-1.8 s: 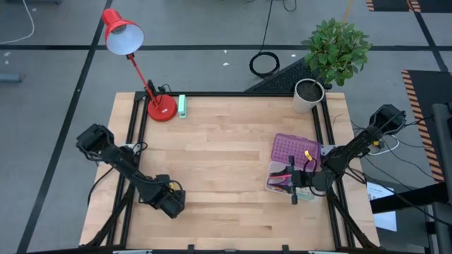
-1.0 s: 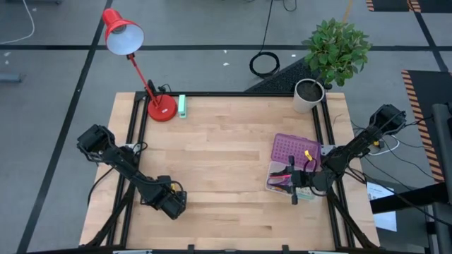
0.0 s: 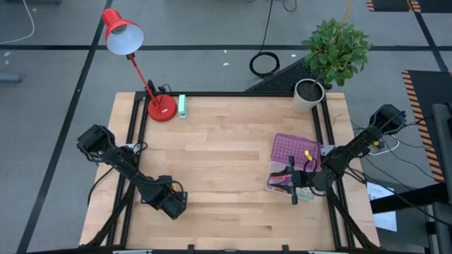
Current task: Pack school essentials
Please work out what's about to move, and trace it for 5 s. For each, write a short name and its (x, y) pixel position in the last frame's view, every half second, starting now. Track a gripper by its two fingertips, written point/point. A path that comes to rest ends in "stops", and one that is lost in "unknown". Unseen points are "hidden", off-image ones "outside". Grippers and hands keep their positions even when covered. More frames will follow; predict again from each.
yellow crayon box: (175, 190) (175, 190) (178, 187) (179, 185) (179, 184) (179, 183) (186, 180) hidden hidden (200, 182) (199, 182)
robot's left gripper: (161, 199)/(175, 200) (160, 198)/(177, 200) (166, 189)/(183, 191) (171, 172)/(186, 179) (170, 187)/(177, 193) (160, 194)/(164, 198) (177, 189)/(180, 194) (209, 179)/(211, 184) (182, 167)/(185, 172) (182, 175)/(185, 180) (185, 182)/(188, 187)
robot's right gripper: (270, 184)/(270, 177) (270, 184)/(270, 177) (270, 184)/(270, 177) (267, 177)/(267, 169) (265, 168)/(266, 161) (265, 169)/(265, 162) (264, 170)/(265, 163) (254, 166)/(255, 158) (223, 184)/(222, 177) (212, 192)/(211, 185) (216, 188)/(211, 178)

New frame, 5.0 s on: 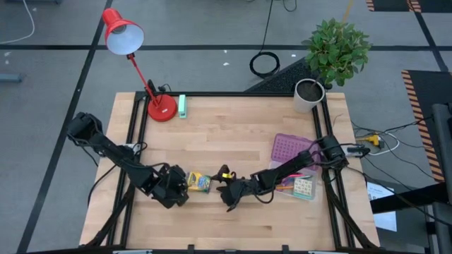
robot's right gripper: (216, 188)/(211, 178) (214, 187)/(208, 179) (215, 185)/(208, 177) (213, 184)/(206, 180) (215, 185)/(206, 182) (212, 185)/(204, 182) (212, 184)/(204, 180) (209, 184)/(200, 180) (206, 182)/(199, 178) (205, 184)/(201, 182) (206, 184)/(201, 181)

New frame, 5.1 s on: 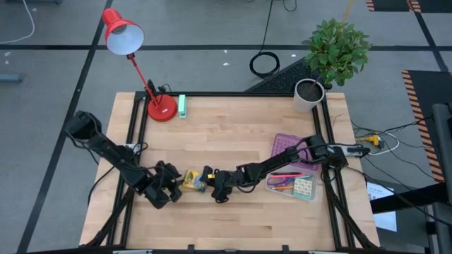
robot's right gripper: (207, 185)/(201, 181) (211, 186)/(203, 180) (211, 184)/(203, 178) (210, 185)/(202, 179) (210, 184)/(202, 177) (210, 183)/(203, 176) (210, 183)/(203, 176) (212, 184)/(204, 178) (209, 184)/(201, 178) (211, 183)/(204, 177) (215, 175)/(207, 171)

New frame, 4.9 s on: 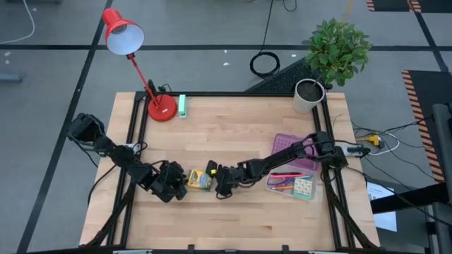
robot's left gripper: (184, 176)/(187, 180) (185, 175)/(188, 179) (190, 175)/(192, 180) (198, 180)/(200, 186) (198, 184)/(201, 189) (198, 186)/(200, 192) (197, 188)/(200, 193) (197, 193)/(199, 198) (198, 193)/(200, 198) (192, 193)/(192, 193) (190, 193)/(190, 193)
robot's right gripper: (214, 177)/(206, 172) (215, 177)/(207, 173) (215, 175)/(209, 169) (220, 171)/(216, 163) (215, 165)/(213, 155) (209, 171)/(209, 160) (208, 171)/(209, 162) (207, 174)/(209, 165) (210, 187)/(209, 176) stops

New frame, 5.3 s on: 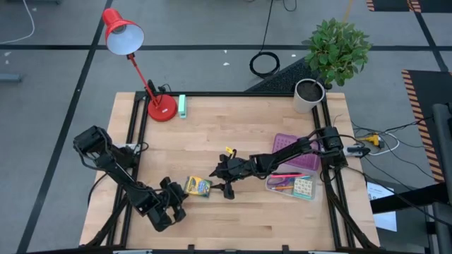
yellow crayon box: (198, 186) (198, 188) (198, 191) (199, 193) (201, 194) (201, 194) (201, 193) (203, 193) (204, 192) stops
robot's left gripper: (188, 195)/(188, 195) (190, 191)/(190, 191) (189, 196)/(189, 196) (192, 200)/(192, 200) (194, 201)/(194, 201) (188, 206)/(188, 206) (191, 201)/(191, 201) (188, 199)/(188, 199) (189, 191)/(189, 192) (192, 192)/(192, 192) (196, 195)/(196, 195)
robot's right gripper: (210, 186)/(209, 176) (209, 186)/(209, 176) (209, 186)/(209, 176) (209, 186)/(209, 176) (210, 187)/(210, 177) (212, 195)/(211, 181) (211, 198)/(209, 181) (211, 201)/(211, 184) (210, 201)/(211, 182) (210, 206)/(211, 187) (210, 203)/(211, 187)

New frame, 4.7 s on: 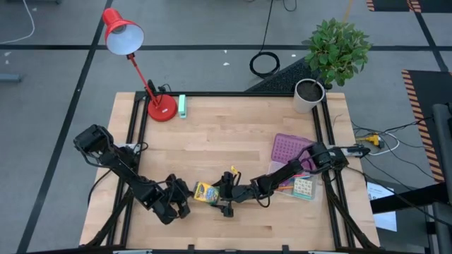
yellow crayon box: (206, 193) (208, 193) (207, 193) (212, 189) (224, 181) (254, 179) (275, 175) (285, 176) (285, 173) (282, 173) (282, 175)
robot's left gripper: (193, 193)/(193, 193) (197, 195)/(197, 195) (194, 198)/(194, 198) (187, 195)/(187, 195) (189, 193)/(189, 193) (195, 190)/(195, 190) (199, 184)/(199, 184) stops
robot's right gripper: (210, 204)/(211, 186) (210, 202)/(211, 187) (210, 202)/(211, 187) (215, 199)/(215, 184) (229, 191)/(229, 174) (258, 187)/(256, 171) (282, 183)/(278, 168) (290, 184)/(289, 170) (289, 181)/(289, 167) (286, 182)/(287, 168) (285, 184)/(286, 168)

